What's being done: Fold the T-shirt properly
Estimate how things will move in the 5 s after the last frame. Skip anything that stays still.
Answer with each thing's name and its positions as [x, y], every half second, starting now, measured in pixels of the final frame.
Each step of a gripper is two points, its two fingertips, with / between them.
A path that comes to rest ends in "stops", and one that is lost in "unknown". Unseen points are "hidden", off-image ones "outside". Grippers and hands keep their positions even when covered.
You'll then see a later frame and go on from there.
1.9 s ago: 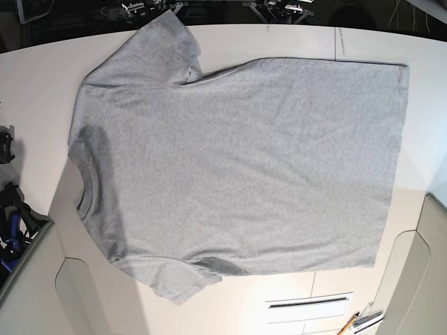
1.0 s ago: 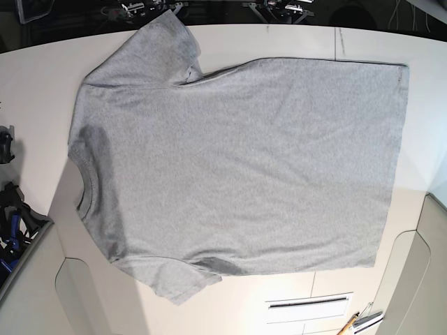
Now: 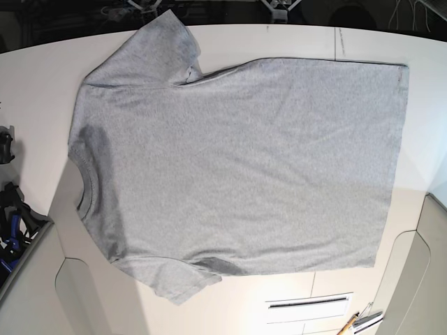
robot's left gripper: [265, 10]/[265, 10] outside outside [350, 35]/[350, 35] [353, 44]/[344, 38] [351, 44]/[342, 36] [351, 58]/[342, 50] [379, 95]/[366, 90] [414, 87]/[405, 88] [429, 75]/[420, 79] [413, 77]/[407, 81]
robot's right gripper: [154, 5]/[154, 5] outside [66, 31]/[66, 31] [41, 82]/[41, 82] [53, 87]/[45, 78] [79, 98]/[69, 88] [88, 94]/[85, 92] stops

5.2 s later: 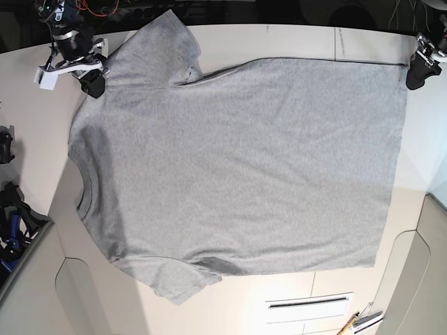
gray T-shirt: [232, 161] [232, 161] [232, 161] [235, 159] [233, 147] [236, 133] [234, 137] [233, 143] [233, 152] stops
robot's left gripper: [404, 79]/[397, 83] [398, 74]/[391, 78] [388, 77]/[381, 79] [400, 80]/[400, 80] [399, 64]/[399, 65] [412, 54]/[411, 54] [417, 75]/[416, 75] [403, 109]/[401, 109] [416, 119]/[415, 119] [418, 118]/[410, 118] [421, 119]/[409, 119]
robot's right gripper: [89, 94]/[88, 93] [89, 94]/[88, 93] [89, 94]/[88, 93] [90, 91]/[89, 91] [85, 74]/[84, 74] [86, 44]/[84, 43] [85, 65]/[84, 65] [97, 108]/[96, 108] [100, 125]/[99, 124] [104, 128]/[92, 125] [84, 140]/[63, 137]

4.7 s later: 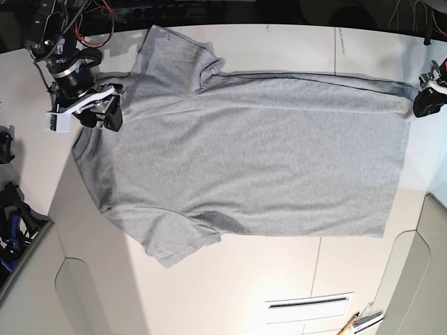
gray T-shirt: [233, 153] [233, 153] [232, 153] [231, 153] [232, 155] [234, 156] [235, 158] [235, 158] [237, 151] [237, 132] [236, 122]
robot's left gripper: [420, 118]/[408, 118] [421, 119]/[409, 118] [420, 119]/[408, 118] [420, 119]/[408, 118] [420, 120]/[408, 119] [419, 119]/[408, 118] [434, 134]/[424, 132] [383, 106]/[382, 105] [385, 94]/[384, 94] [380, 65]/[380, 65] [377, 51]/[376, 51]
robot's right gripper: [106, 131]/[87, 127] [94, 99]/[77, 96] [141, 65]/[128, 59] [179, 55]/[179, 55] [177, 133]/[176, 134] [196, 162]/[177, 166] [118, 172]/[118, 172] [93, 133]/[93, 133] [87, 93]/[87, 93] [84, 68]/[83, 68] [69, 70]/[68, 70]

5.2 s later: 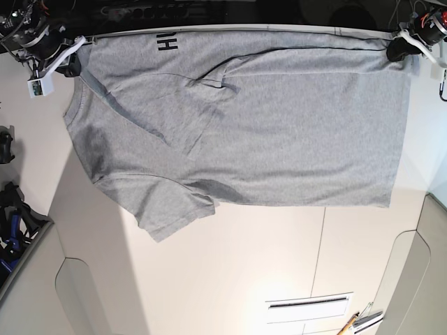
gray T-shirt: [236, 121] [236, 119] [236, 119] [236, 119] [236, 119] [236, 119] [236, 119] [237, 119] [239, 115] [238, 93] [237, 84]
robot's left gripper: [378, 52]/[378, 52] [411, 83]/[399, 79] [411, 89]/[399, 85] [412, 97]/[400, 93] [418, 164]/[407, 163] [420, 202]/[411, 210] [389, 192]/[380, 201] [383, 199]/[383, 199] [401, 200]/[401, 200] [416, 149]/[416, 149] [417, 126]/[412, 128]
robot's right gripper: [71, 77]/[71, 77] [64, 155]/[45, 157] [65, 189]/[51, 184] [108, 174]/[98, 174] [103, 172]/[101, 172] [103, 173]/[102, 173] [103, 173]/[102, 173] [103, 174]/[102, 174] [95, 170]/[94, 171] [69, 136]/[68, 136] [83, 114]/[82, 115]

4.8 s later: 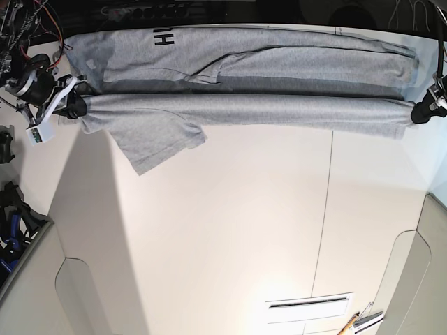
gray T-shirt: [237, 84] [237, 84] [237, 84] [237, 83] [238, 82] [240, 80] [240, 79] [240, 79] [241, 78] [244, 78] [236, 78]
robot's left gripper: [414, 124]/[413, 124] [418, 129]/[412, 131] [419, 132]/[413, 134] [419, 132]/[413, 134] [419, 132]/[413, 134] [419, 132]/[413, 134] [431, 135]/[424, 138] [422, 98]/[414, 103] [396, 101]/[388, 105] [413, 110]/[413, 110] [371, 114]/[370, 114]
robot's right gripper: [75, 116]/[74, 117] [84, 115]/[73, 117] [89, 177]/[73, 179] [145, 171]/[134, 172] [150, 171]/[150, 171] [182, 80]/[181, 80] [192, 77]/[174, 87] [168, 104]/[149, 112] [157, 106]/[137, 113] [153, 106]/[133, 113] [77, 109]/[58, 110]

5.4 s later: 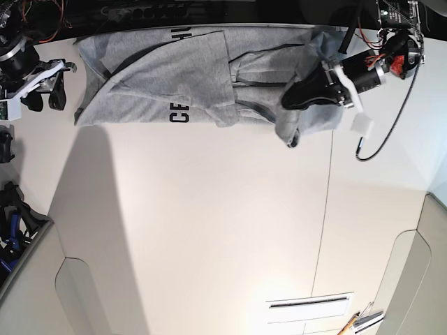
gray T-shirt: [212, 79] [204, 76] [202, 74] [202, 73] [202, 73] [204, 73] [210, 76] [237, 80] [266, 75] [273, 74] [275, 74]
robot's left gripper: [282, 103]/[281, 102] [229, 87]/[228, 85] [236, 96]/[229, 84] [295, 123]/[286, 113] [296, 125]/[286, 115] [306, 130]/[297, 121] [347, 100]/[346, 100] [345, 90]/[345, 90] [335, 89]/[334, 88] [322, 88]/[322, 87] [322, 88]/[321, 87]
robot's right gripper: [55, 109]/[36, 109] [56, 109]/[38, 109] [57, 110]/[39, 110] [56, 100]/[36, 98] [91, 93]/[78, 89] [112, 87]/[106, 86] [106, 104]/[104, 104] [191, 116]/[188, 117] [275, 92]/[272, 94] [285, 88]/[282, 90] [321, 81]/[308, 94]

